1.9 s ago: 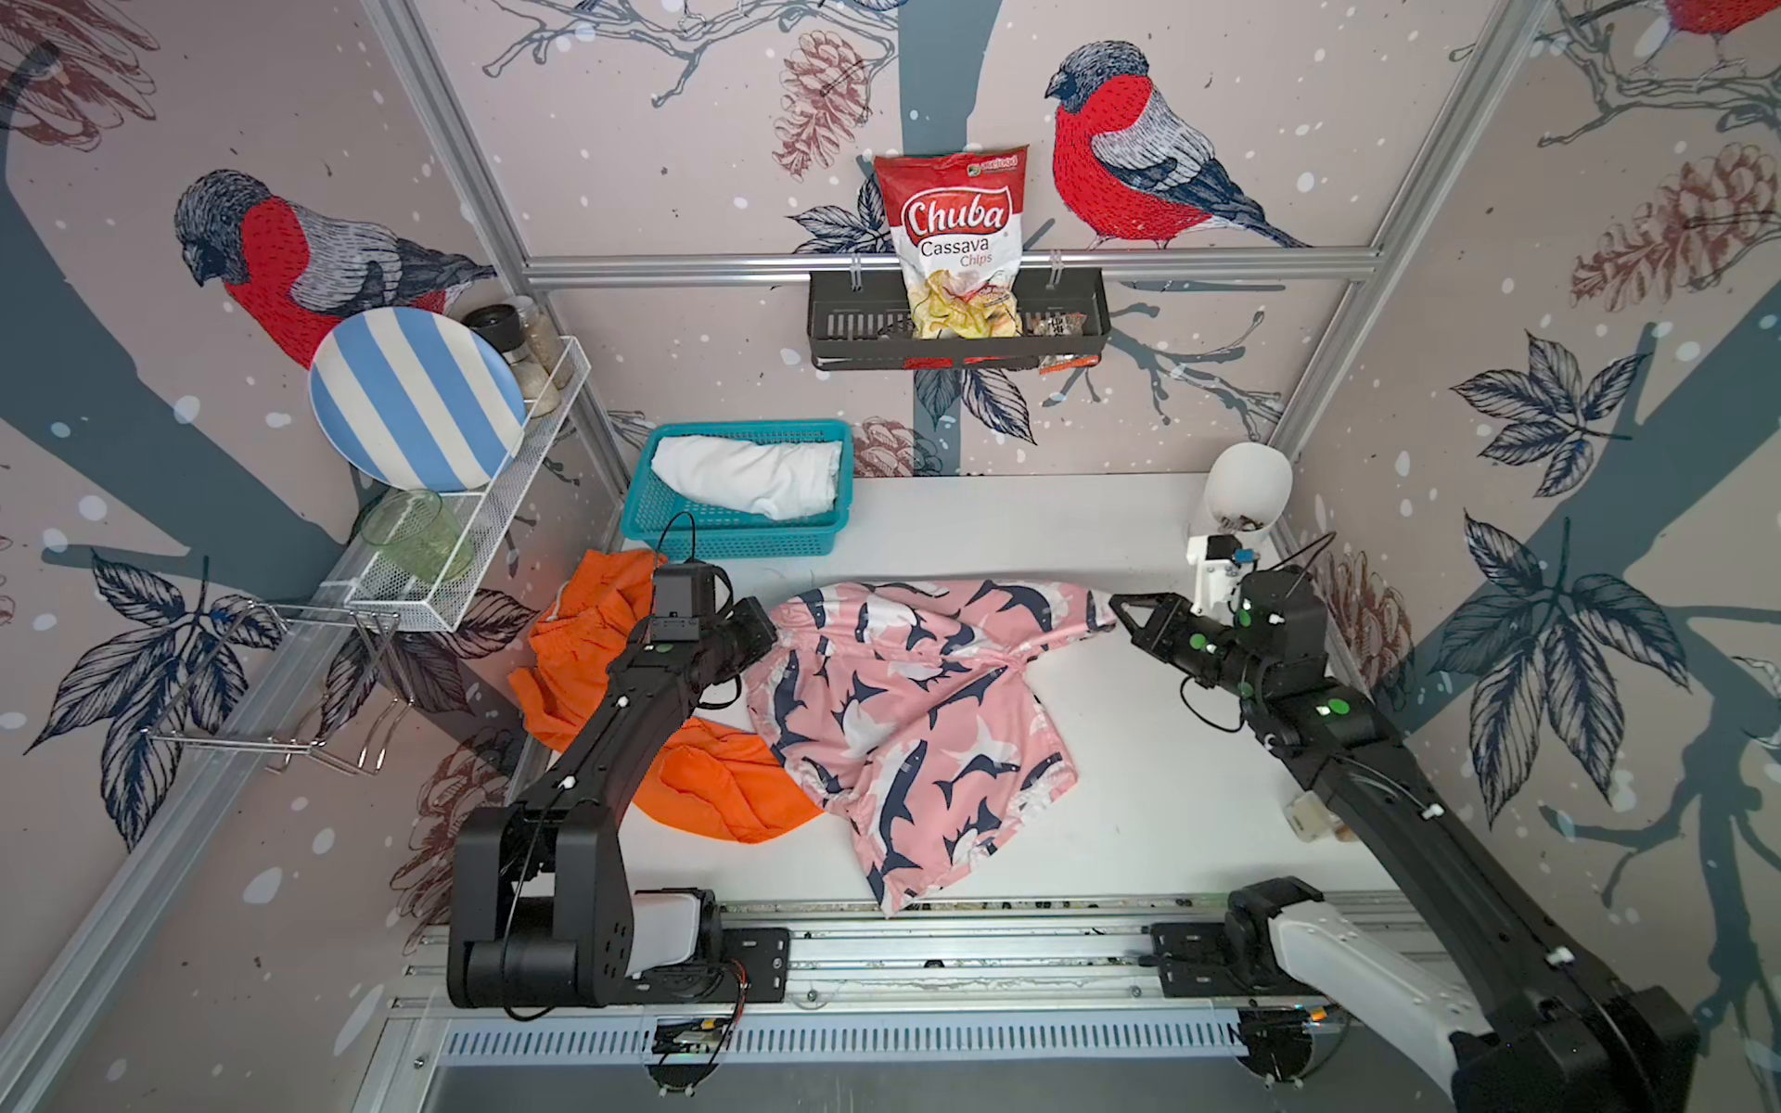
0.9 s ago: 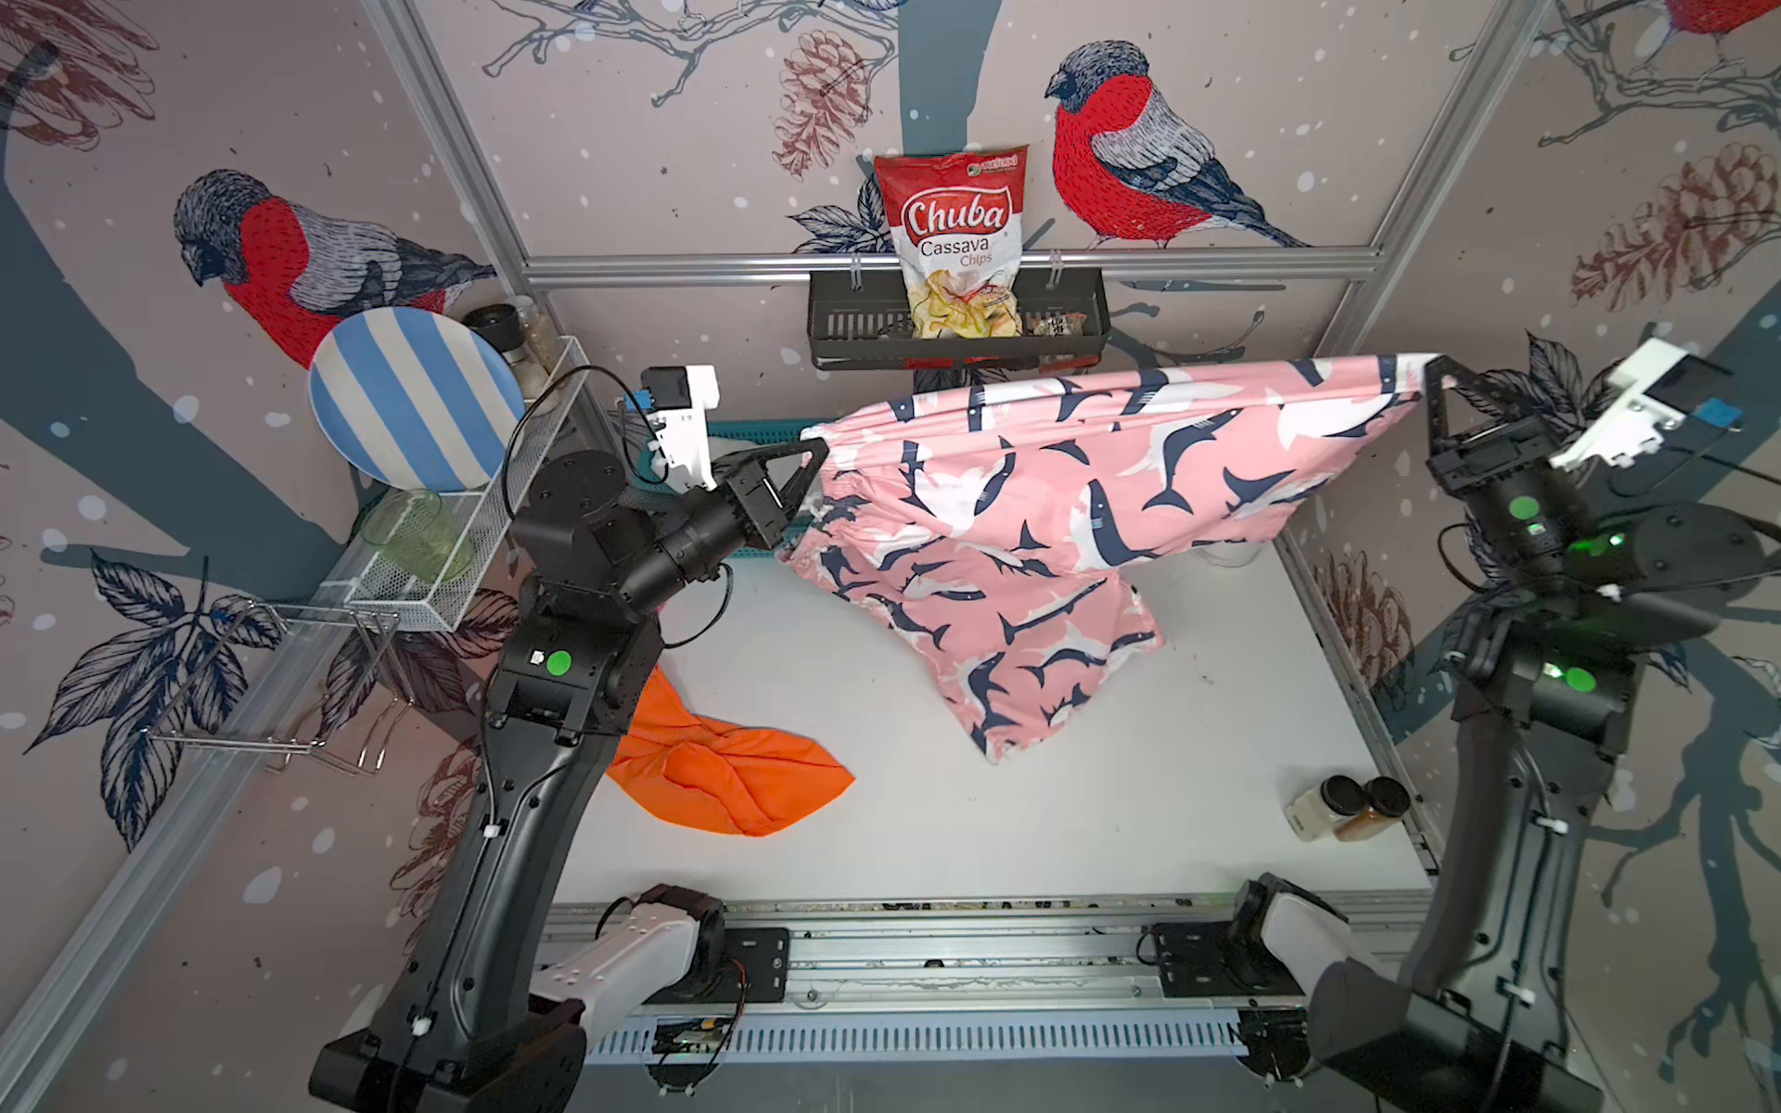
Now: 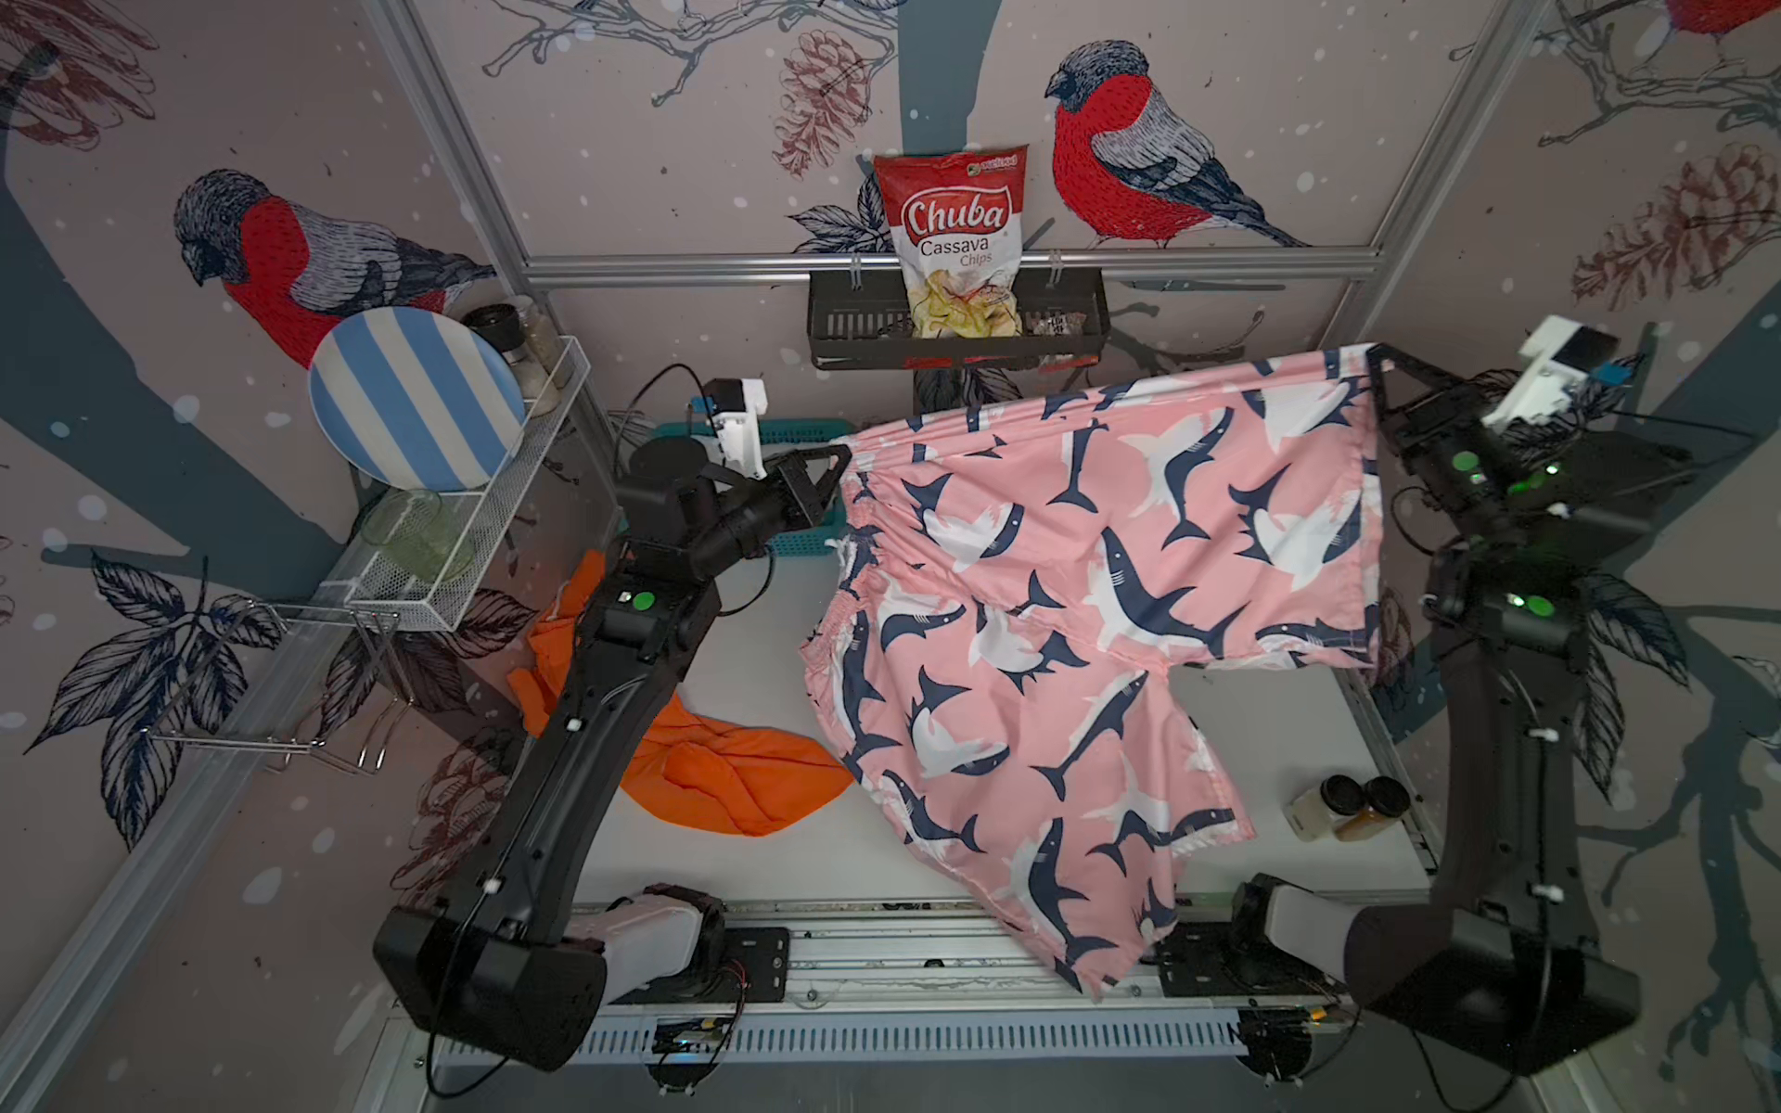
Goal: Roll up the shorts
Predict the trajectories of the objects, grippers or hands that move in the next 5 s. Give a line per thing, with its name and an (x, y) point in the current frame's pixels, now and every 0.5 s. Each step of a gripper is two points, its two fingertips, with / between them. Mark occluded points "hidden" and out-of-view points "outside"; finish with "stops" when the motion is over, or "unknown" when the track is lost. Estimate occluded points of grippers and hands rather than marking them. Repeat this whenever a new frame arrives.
pink shark-print shorts: (1085, 618) (1002, 604) (982, 629) (980, 643) (978, 658) (971, 670) (964, 671) (963, 664) (968, 637) (961, 632) (956, 628)
robot's left gripper: (838, 448)/(839, 448) (869, 498)/(869, 497) (817, 536)/(818, 536) (796, 589)/(797, 588) (788, 593)/(789, 593) (772, 595)/(790, 586) (810, 547)/(821, 544) (837, 596)/(845, 595) (846, 687)/(856, 685) (858, 632)/(873, 629) (852, 671)/(865, 669)
robot's right gripper: (1387, 350)/(1387, 351) (1233, 454)/(1234, 455) (1168, 556)/(1168, 557) (1084, 712)/(1085, 712) (1070, 747)/(1071, 748) (1041, 817)/(1056, 829) (1014, 767)/(1036, 774) (988, 775)/(1009, 781) (1064, 628)/(1077, 637) (1025, 596)/(1042, 601) (970, 669)/(985, 674)

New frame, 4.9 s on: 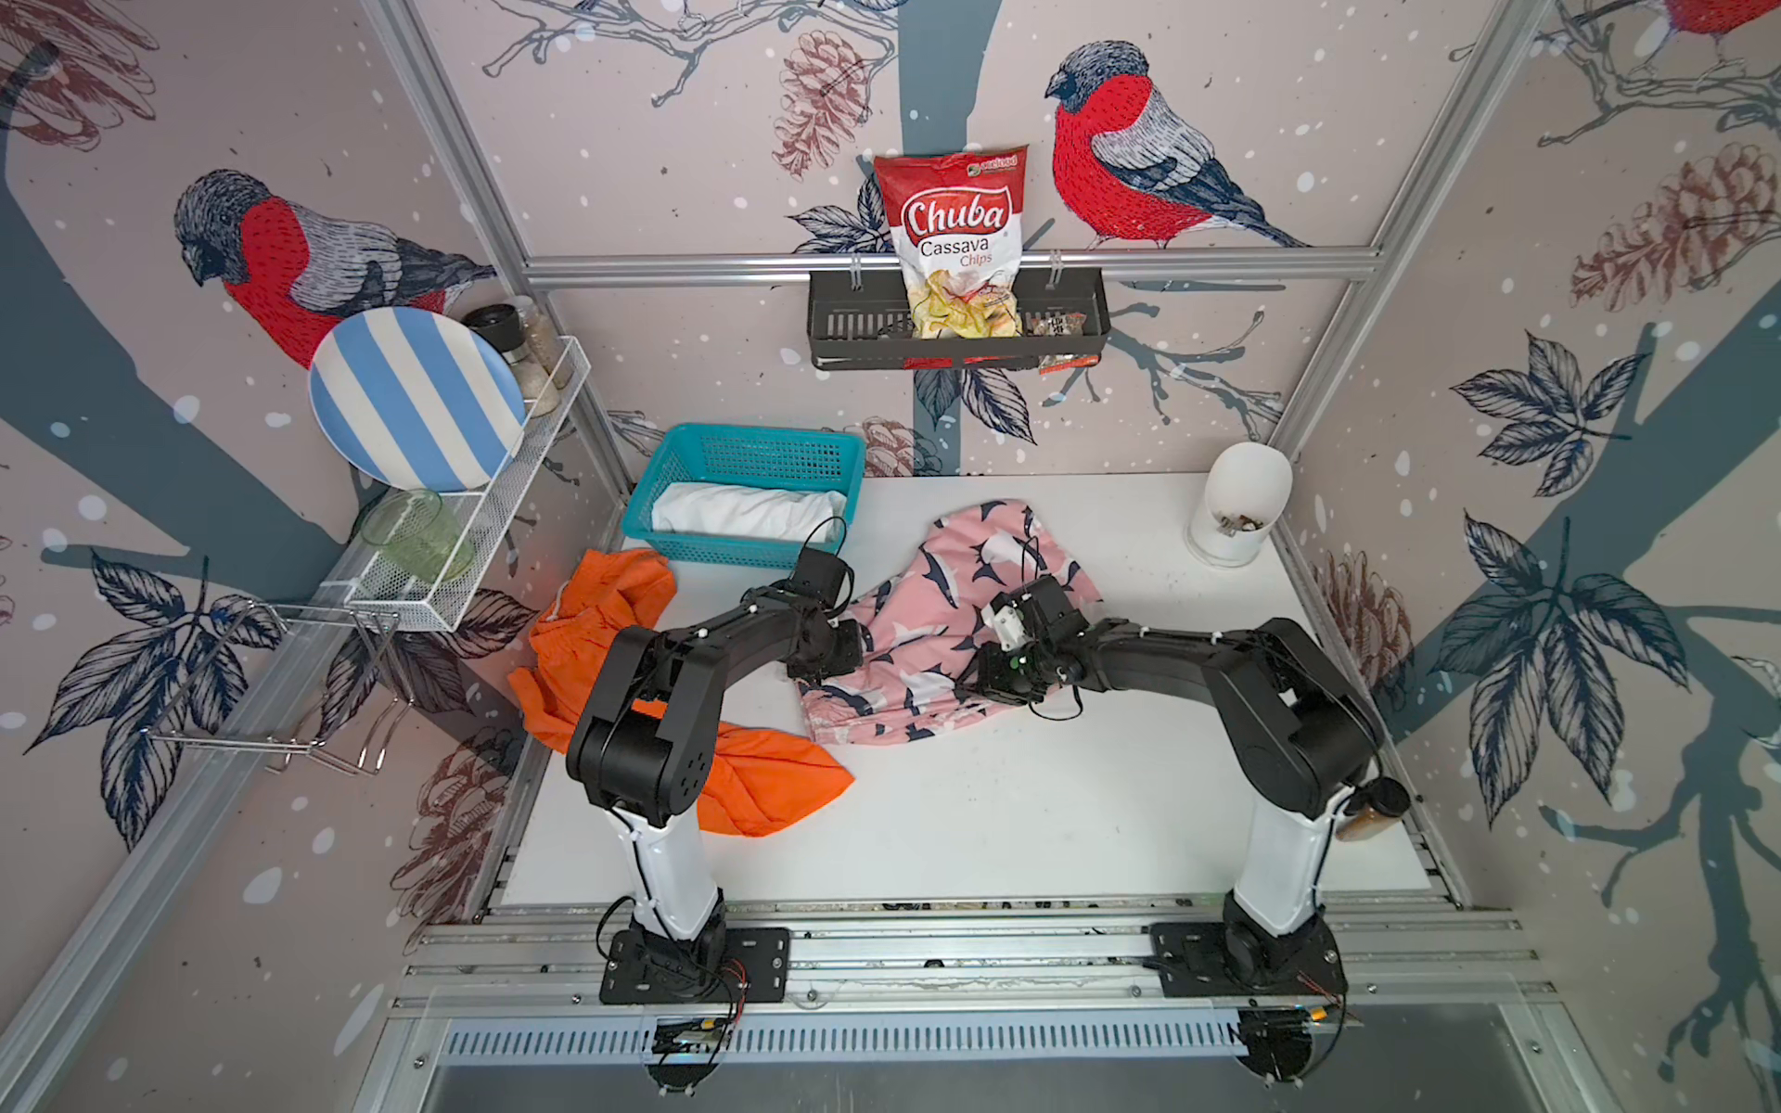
pink shark-print shorts: (952, 632) (974, 612) (977, 603) (991, 593) (1010, 584) (1020, 592) (1043, 624) (1010, 639) (996, 656) (998, 662) (1048, 664)
robot's left gripper: (841, 666)/(853, 664) (933, 704)/(948, 703) (886, 674)/(901, 672) (880, 673)/(895, 671) (849, 663)/(867, 658) (838, 638)/(856, 631) (954, 573)/(970, 570) (946, 630)/(960, 628) (917, 696)/(936, 693) (841, 636)/(866, 630) (863, 630)/(887, 624)
robot's right gripper: (957, 685)/(973, 689) (1037, 597)/(1050, 603) (934, 715)/(952, 713) (1052, 726)/(1070, 732) (1001, 674)/(1040, 674) (1049, 716)/(1063, 716) (1103, 678)/(1138, 694) (1124, 667)/(1146, 686) (1116, 610)/(1140, 622) (957, 718)/(981, 716) (1066, 712)/(1091, 718)

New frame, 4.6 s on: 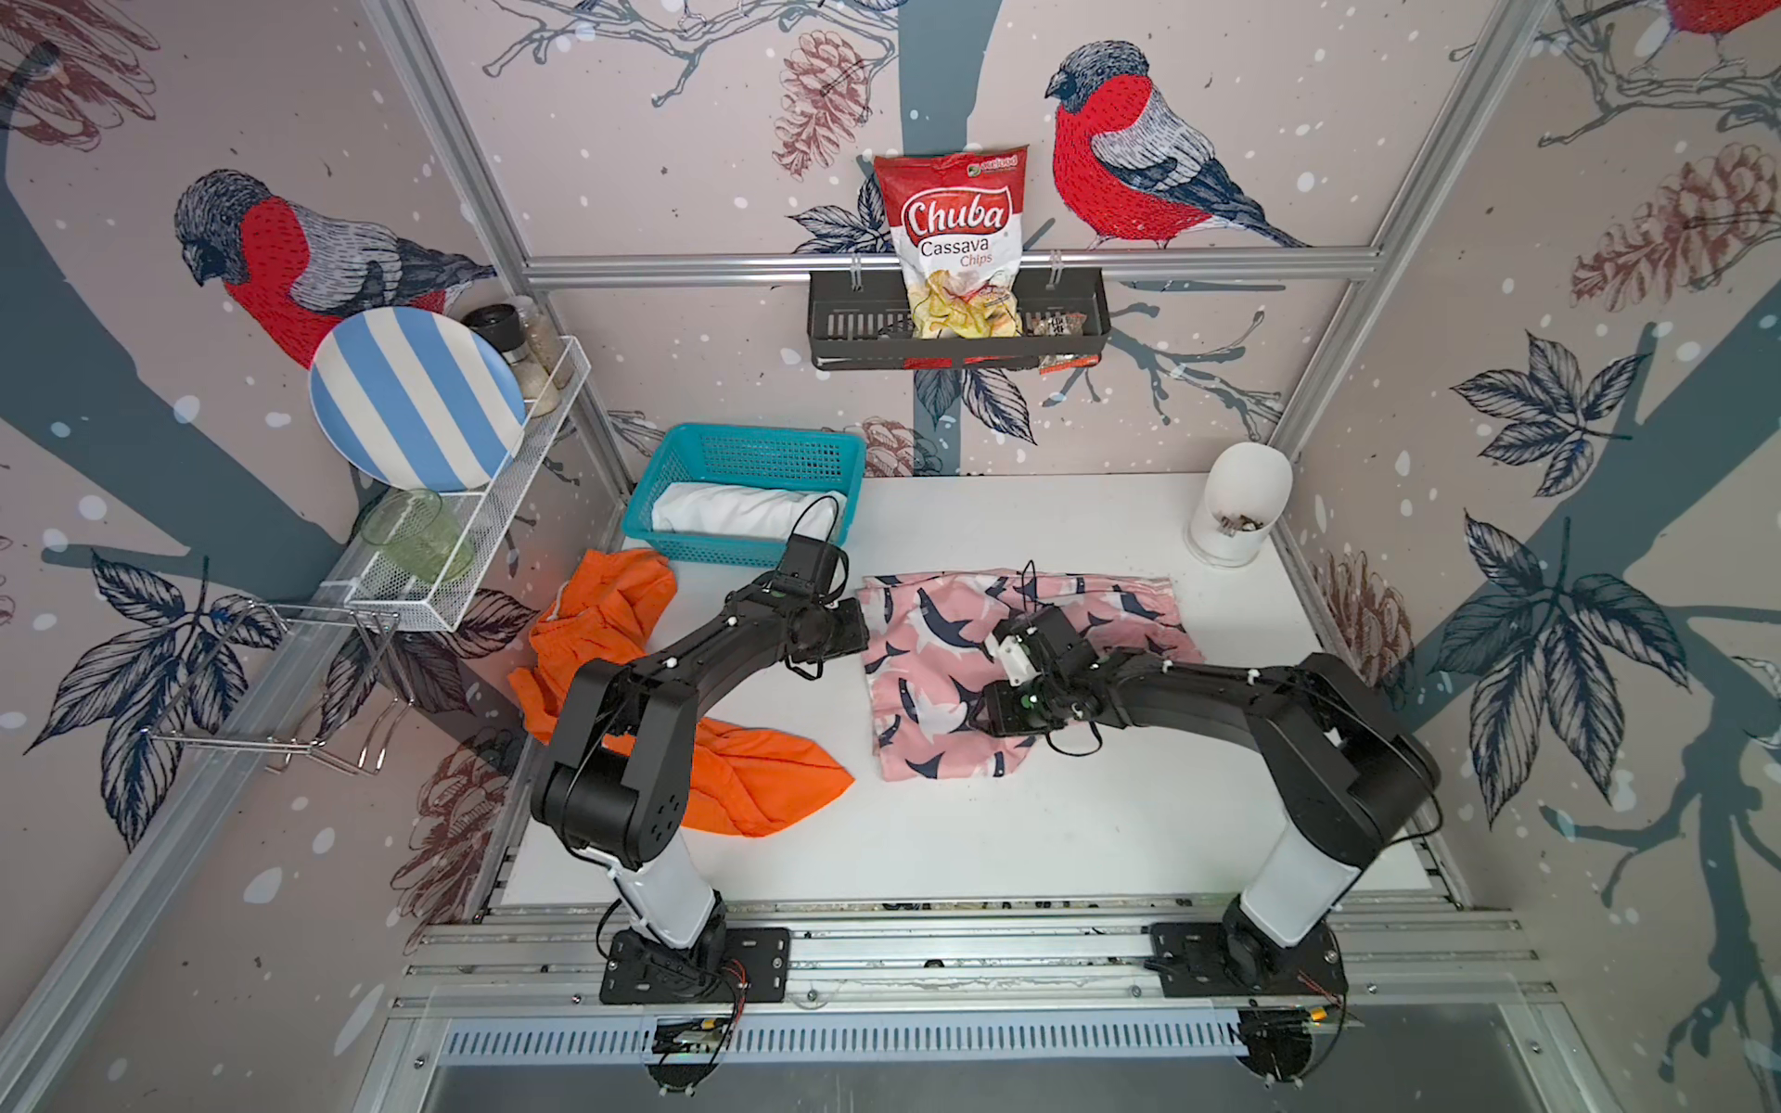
pink shark-print shorts: (999, 662) (1066, 665) (1069, 665) (1055, 653) (1055, 640) (1054, 636) (1051, 630) (1045, 626) (1031, 620) (1012, 612) (999, 615)
robot's left gripper: (843, 641)/(868, 634) (880, 627)/(904, 623) (925, 642)/(927, 642) (938, 579)/(938, 579) (941, 560)/(941, 560) (941, 560)/(941, 560) (942, 518)/(942, 518) (908, 557)/(908, 557) (895, 541)/(895, 541) (880, 533)/(880, 533) (859, 492)/(892, 490)
robot's right gripper: (974, 724)/(998, 723) (1067, 696)/(1092, 702) (1073, 675)/(1098, 681) (1079, 671)/(1103, 676) (981, 746)/(1025, 727) (990, 754)/(1036, 726) (1041, 693)/(1043, 692) (969, 713)/(970, 713) (951, 692)/(952, 692) (893, 709)/(917, 706) (963, 612)/(995, 610)

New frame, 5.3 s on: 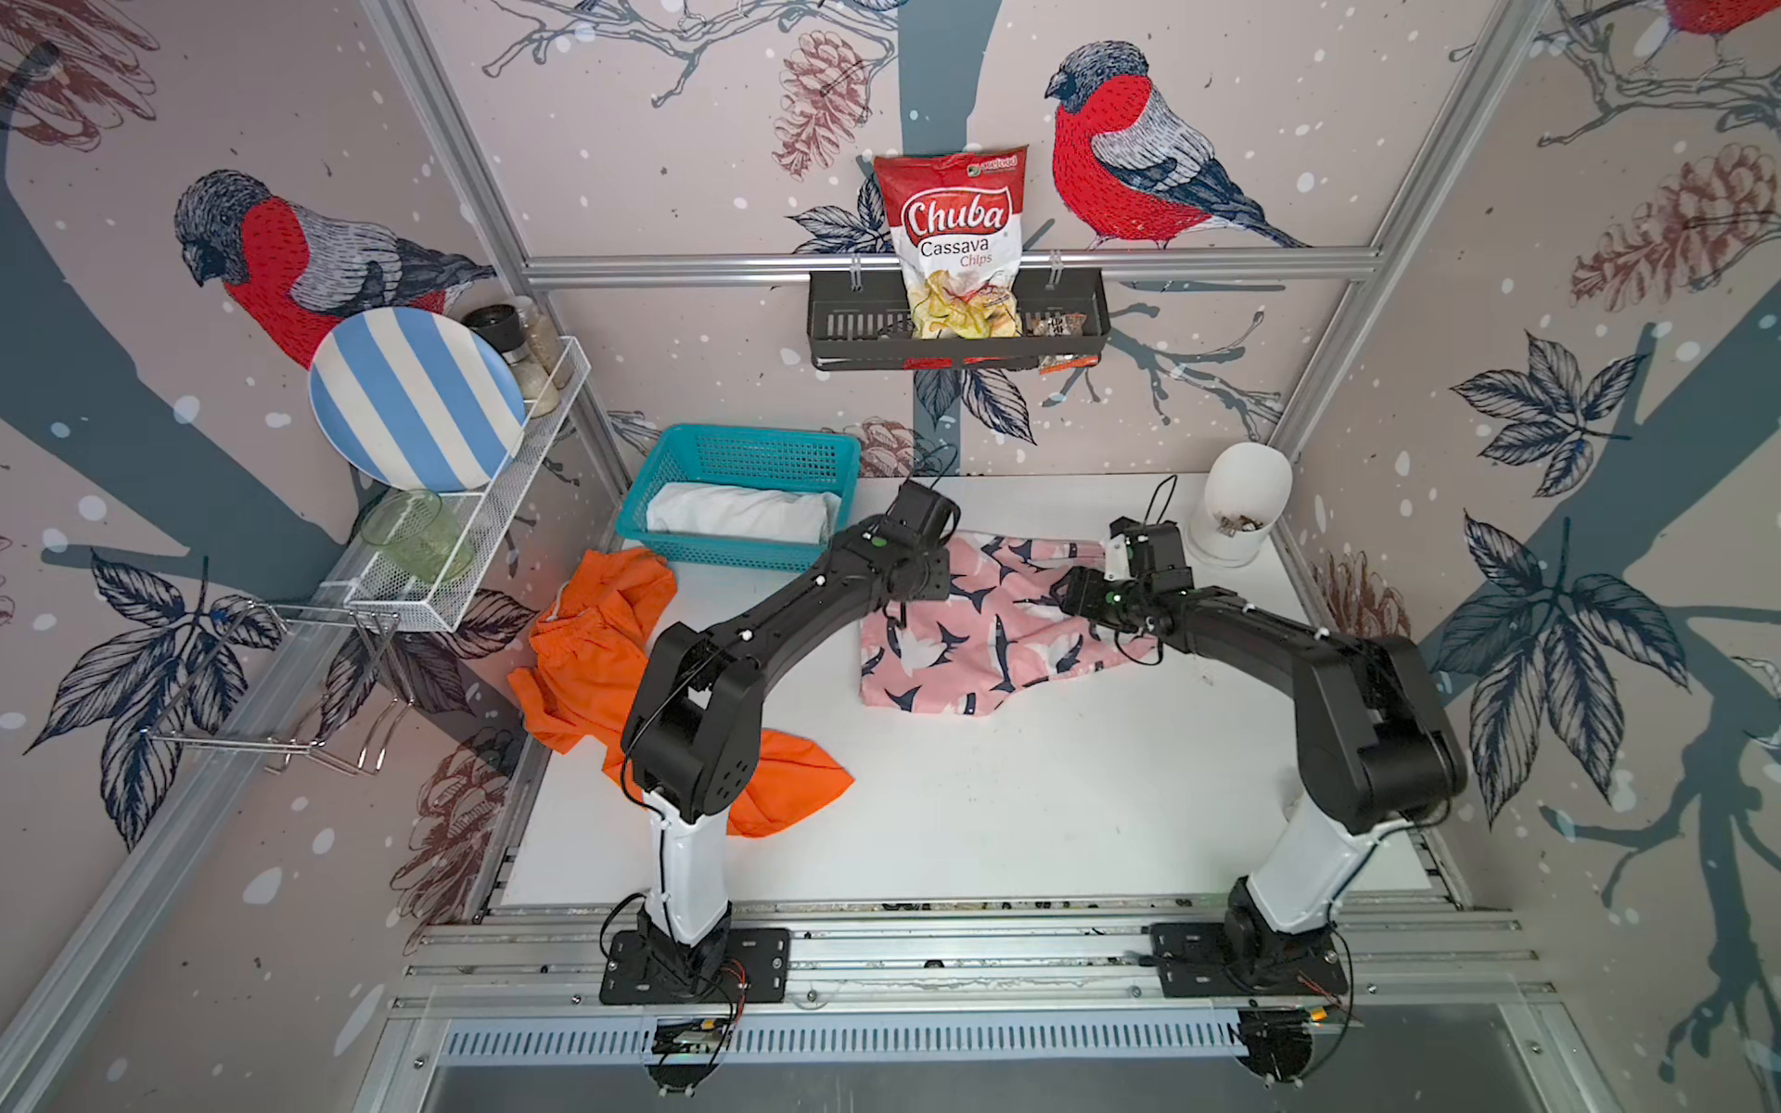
pink shark-print shorts: (996, 615) (1024, 618) (991, 671) (993, 665) (994, 659) (996, 654) stops
robot's left gripper: (905, 574)/(937, 574) (909, 646)/(937, 644) (937, 543)/(961, 541) (946, 596)/(968, 597) (932, 712)/(933, 712) (924, 659)/(924, 659) (896, 692)/(913, 692) (879, 746)/(903, 745) (880, 746)/(904, 745) (890, 755)/(911, 753) (874, 760)/(910, 757)
robot's right gripper: (1049, 591)/(1083, 602) (1096, 643)/(1126, 657) (949, 704)/(979, 709) (1023, 709)/(1059, 713) (1044, 734)/(1045, 734) (1047, 738)/(1064, 741) (967, 762)/(998, 742) (972, 841)/(1001, 791) (993, 813)/(998, 803) (976, 780)/(977, 778) (969, 803)/(970, 801)

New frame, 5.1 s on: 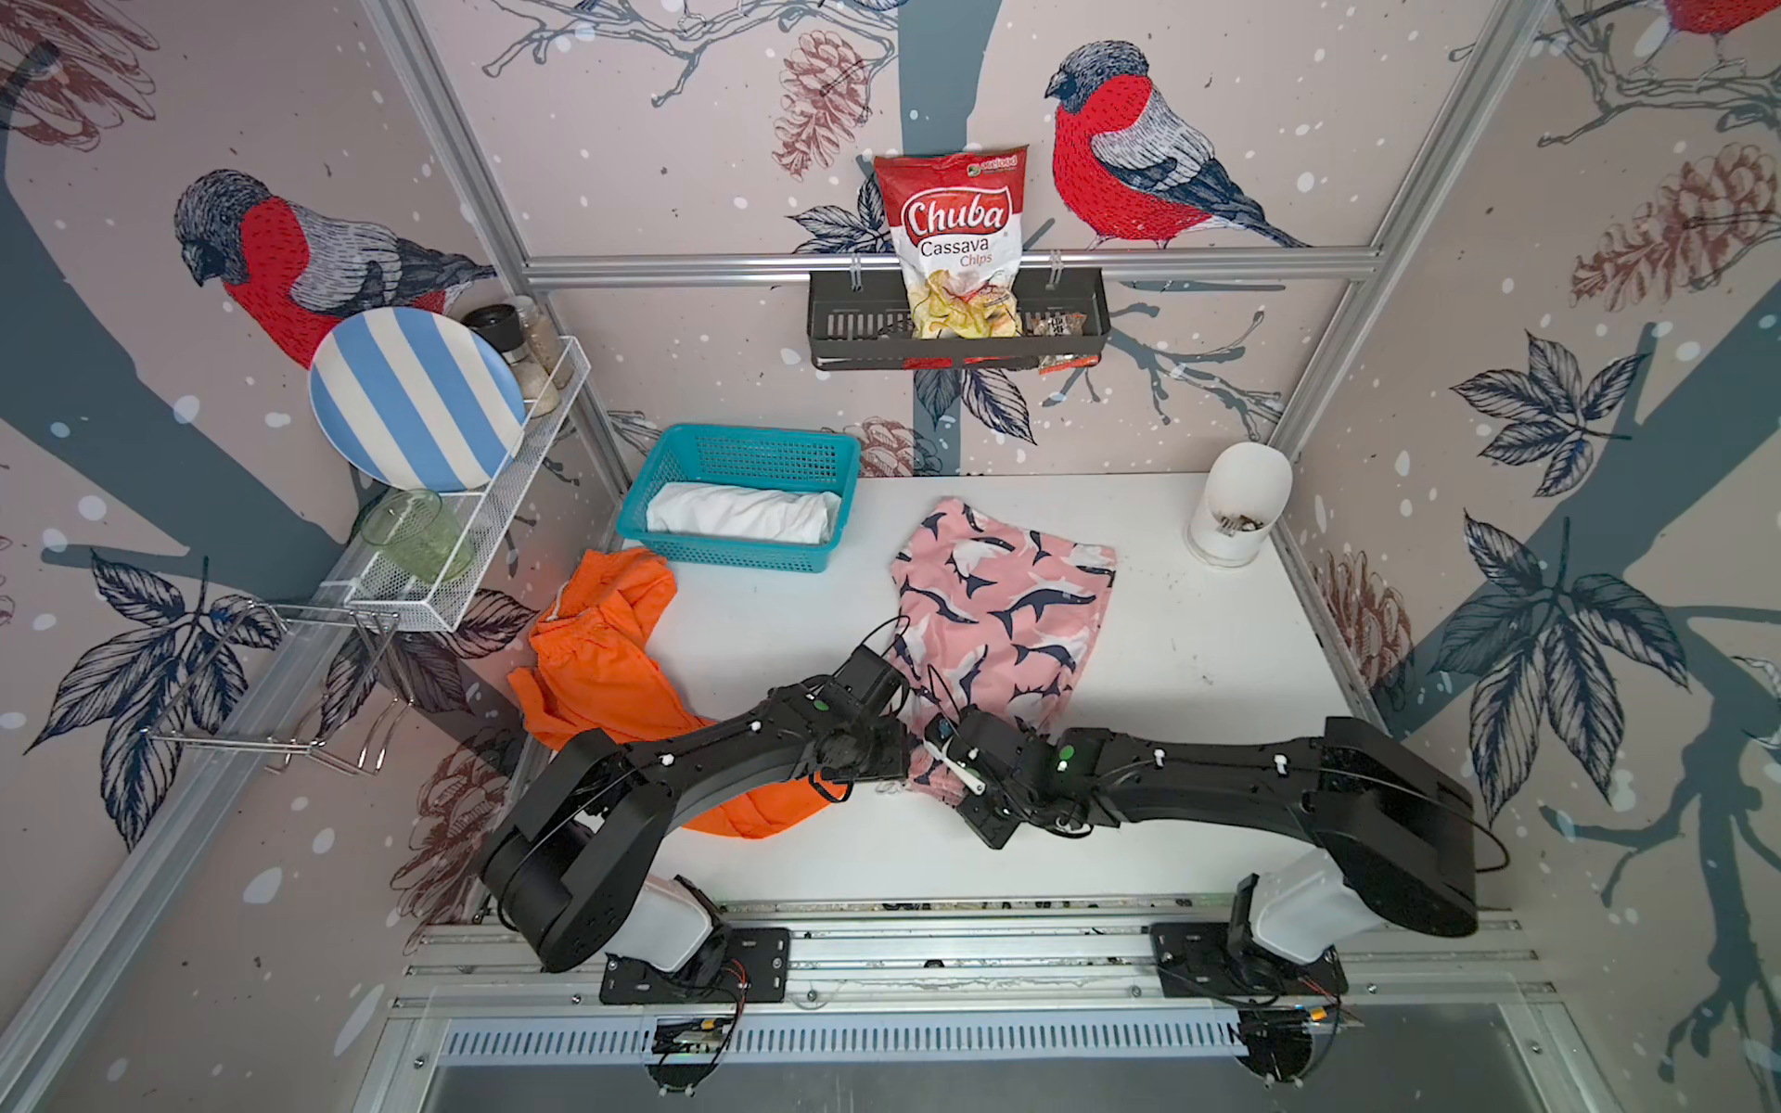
robot's left gripper: (872, 765)/(907, 761) (898, 755)/(900, 755) (920, 720)/(923, 719) (926, 717)/(928, 716) (917, 724)/(919, 723) (898, 728)/(908, 724) (854, 730)/(891, 717) (873, 735)/(874, 735) (855, 692)/(895, 685) (907, 748)/(953, 755) (942, 763)/(943, 763)
robot's right gripper: (969, 803)/(971, 801) (961, 798)/(970, 786) (930, 799)/(984, 743) (919, 746)/(982, 713) (965, 732)/(989, 721) (960, 736)/(963, 733) (935, 774)/(937, 772) (948, 775)/(950, 774) (948, 781)/(950, 780) (966, 791)/(968, 791) (976, 778)/(989, 776)

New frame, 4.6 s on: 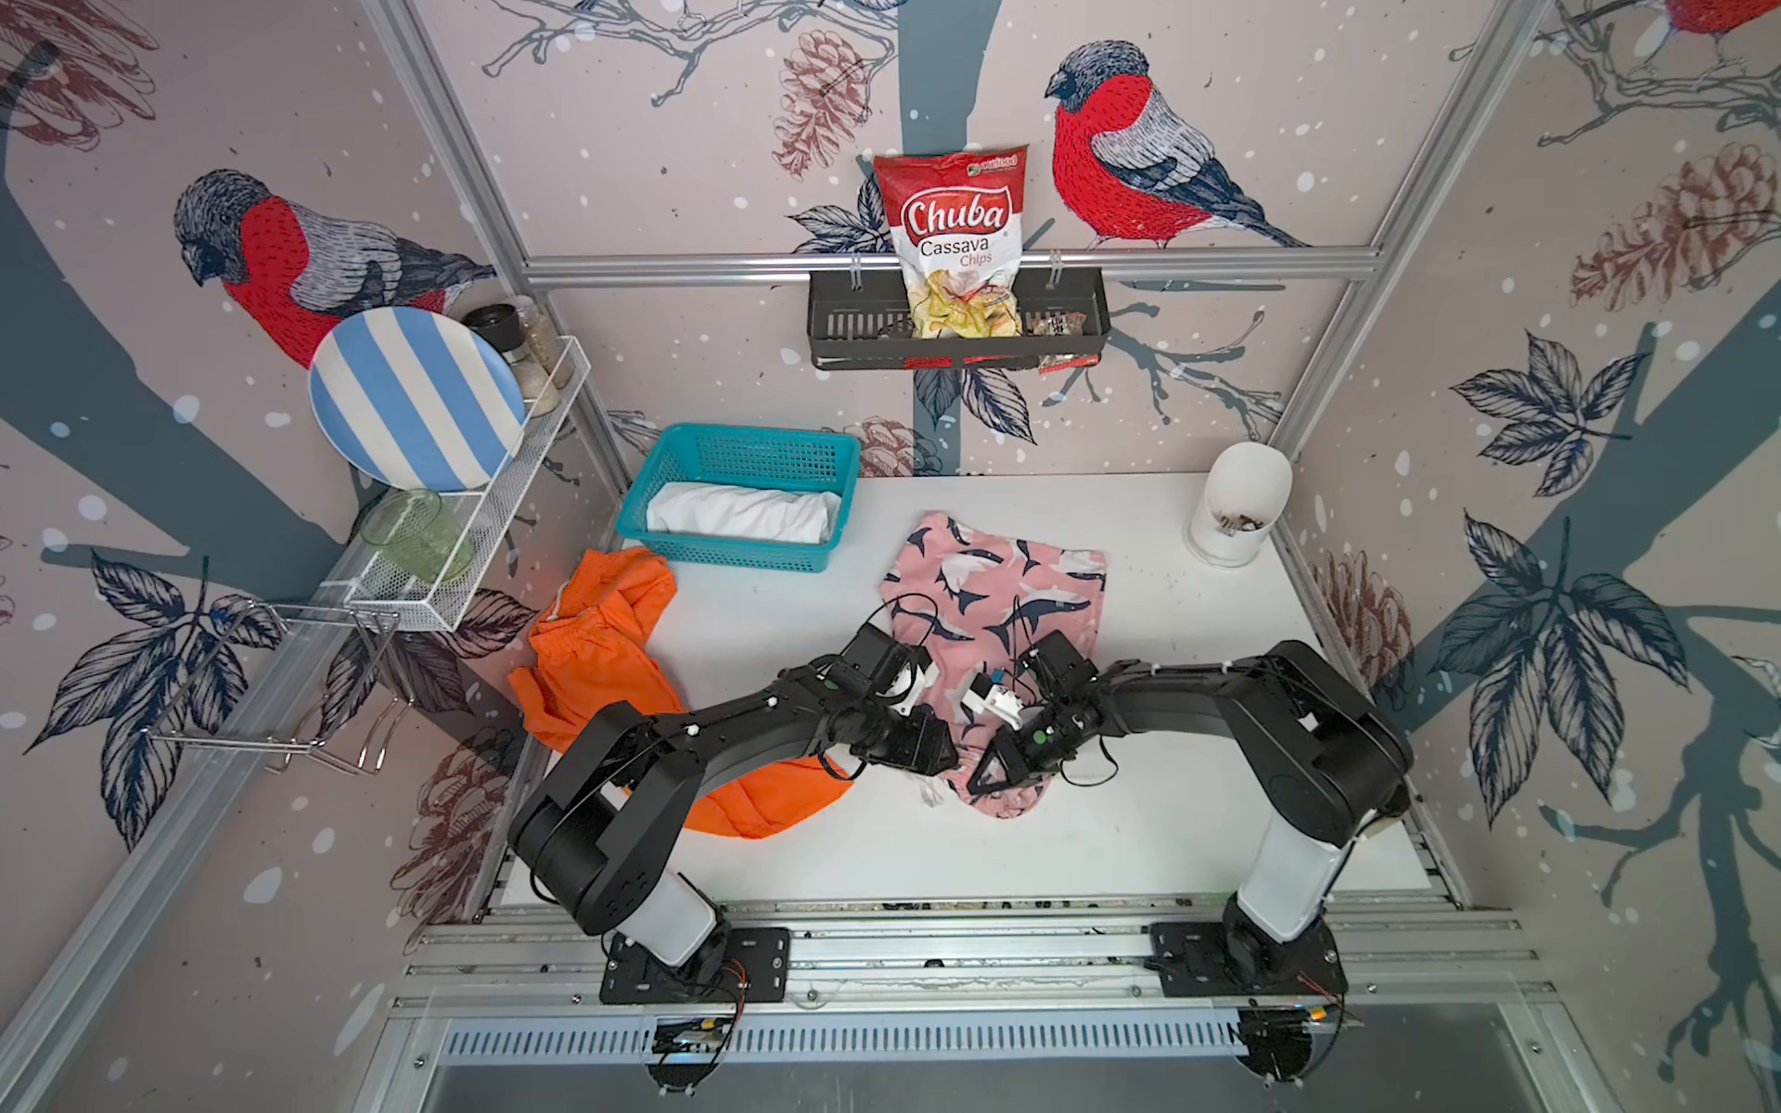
robot's left gripper: (914, 753)/(956, 761) (939, 763)/(941, 763) (935, 766)/(938, 767) (931, 763)/(933, 763) (927, 762)/(929, 763) (901, 739)/(927, 743) (890, 716)/(923, 722) (909, 720)/(925, 722) (909, 716)/(921, 716) (909, 714)/(923, 714) (870, 702)/(913, 697)
robot's right gripper: (971, 789)/(973, 789) (978, 771)/(999, 766) (975, 785)/(1012, 762) (959, 796)/(1010, 744) (980, 781)/(999, 756) (996, 737)/(998, 735) (985, 750)/(987, 749) (985, 749)/(987, 749) (969, 723)/(1000, 705) (972, 742)/(1007, 707) (983, 744)/(986, 743)

